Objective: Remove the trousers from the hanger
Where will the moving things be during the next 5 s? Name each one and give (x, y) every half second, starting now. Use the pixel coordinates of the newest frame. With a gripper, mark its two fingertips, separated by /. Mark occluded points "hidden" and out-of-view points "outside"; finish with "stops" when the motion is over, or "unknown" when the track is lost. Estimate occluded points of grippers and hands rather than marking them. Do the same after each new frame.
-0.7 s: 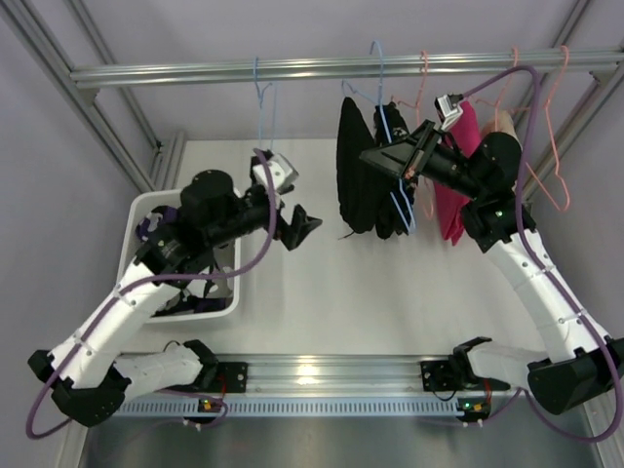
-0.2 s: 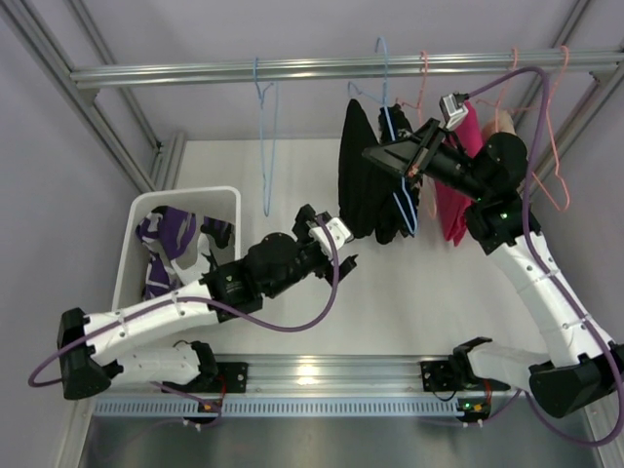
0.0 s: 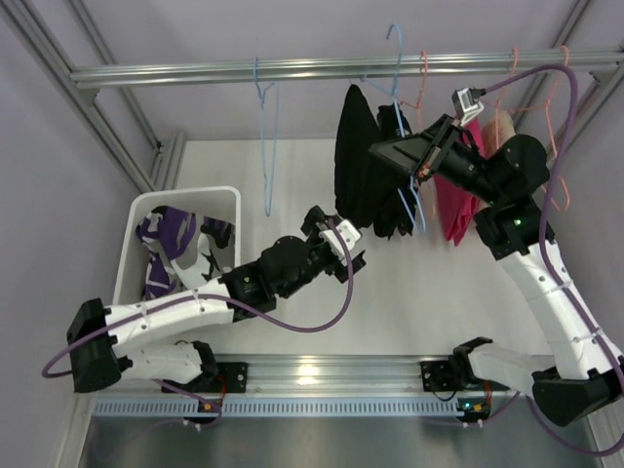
black trousers: (364, 164) (376, 167) (378, 172) (374, 173) (379, 173) (381, 172) (374, 166) (353, 159) (327, 123) (251, 93) (108, 207)
blue wire hanger: (396, 137) (401, 139) (403, 143) (403, 144) (403, 145) (404, 148) (405, 154) (400, 161) (395, 170) (391, 179) (391, 180)
blue wire hanger: (267, 135) (266, 135) (264, 135) (266, 135) (264, 135) (266, 135) (263, 135) (264, 135) (265, 135) (262, 134) (255, 134)
robot's left gripper: (337, 219)/(364, 250) (362, 203)/(388, 238) (359, 183)/(388, 215) (352, 190)/(377, 225) (358, 195)/(380, 229) (362, 179)/(385, 205) (365, 171)/(366, 172) (343, 147)/(344, 148) (313, 79)/(315, 80) (189, 19)/(191, 19) outside
robot's right gripper: (372, 146)/(372, 146) (377, 148)/(377, 148) (380, 152)/(380, 152) (380, 156)/(380, 157) (380, 157)/(380, 157) (382, 162)/(382, 162) (382, 171)/(382, 171) (375, 178)/(376, 178) (370, 190)/(370, 190) (372, 196)/(373, 196) (372, 197)/(373, 197)

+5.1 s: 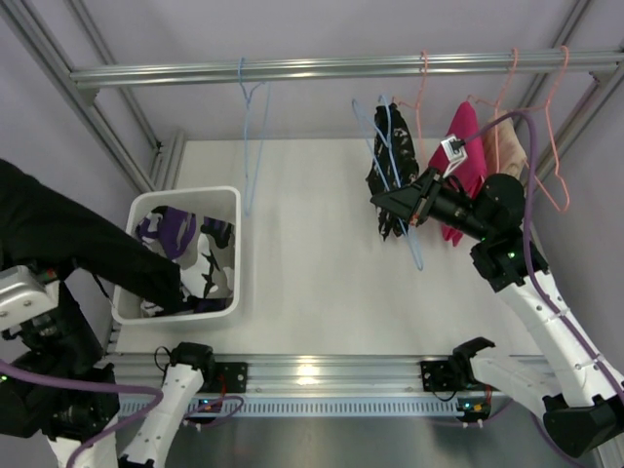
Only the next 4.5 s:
black trousers: (70, 237) (130, 257) (175, 258) (187, 259) (183, 259) stops
blue wire hanger: (391, 180) (391, 184) (391, 182) (389, 178) (377, 173) (355, 154) (327, 134) (314, 136) (304, 131) (299, 137)
robot's left gripper: (0, 200)/(3, 199) (85, 231)/(87, 231) (166, 226)/(167, 226) (176, 240)/(183, 240) (155, 217)/(195, 218) (139, 195)/(184, 194) (146, 191)/(188, 189) (146, 189)/(189, 188) (157, 170)/(197, 174) (181, 166)/(219, 170)
robot's right gripper: (372, 197)/(373, 197) (373, 202)/(373, 202) (373, 201)/(373, 201) (373, 195)/(373, 195) (358, 192)/(359, 192) (331, 177)/(331, 177) (301, 144)/(302, 144) (293, 150)/(298, 153) (313, 166)/(340, 174) (440, 163)/(473, 156)

